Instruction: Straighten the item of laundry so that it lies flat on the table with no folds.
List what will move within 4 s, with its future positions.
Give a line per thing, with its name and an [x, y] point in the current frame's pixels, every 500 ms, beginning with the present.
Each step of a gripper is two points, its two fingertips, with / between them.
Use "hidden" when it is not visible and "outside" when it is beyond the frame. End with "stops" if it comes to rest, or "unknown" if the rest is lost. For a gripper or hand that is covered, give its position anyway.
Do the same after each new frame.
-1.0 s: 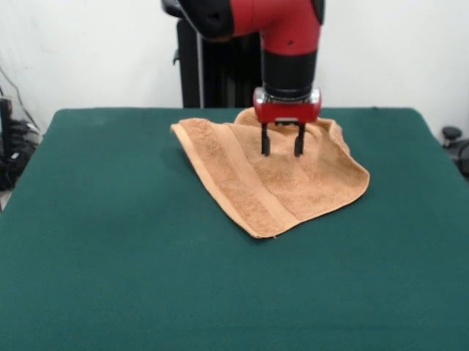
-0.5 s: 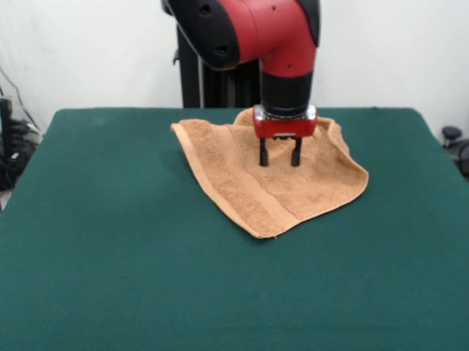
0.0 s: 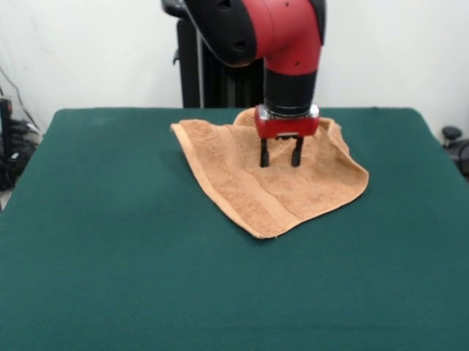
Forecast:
orange towel: [273, 167] [273, 167] [273, 168] [273, 168] [271, 170] [267, 181] [270, 195] [275, 207] [275, 207]
gripper: [293, 167]/[271, 169] [293, 170]/[271, 169] [294, 172]/[271, 169] [294, 172]/[271, 171] [293, 173]/[270, 173] [290, 188]/[266, 188] [292, 212]/[267, 213] [283, 209]/[256, 209] [266, 197]/[237, 196]

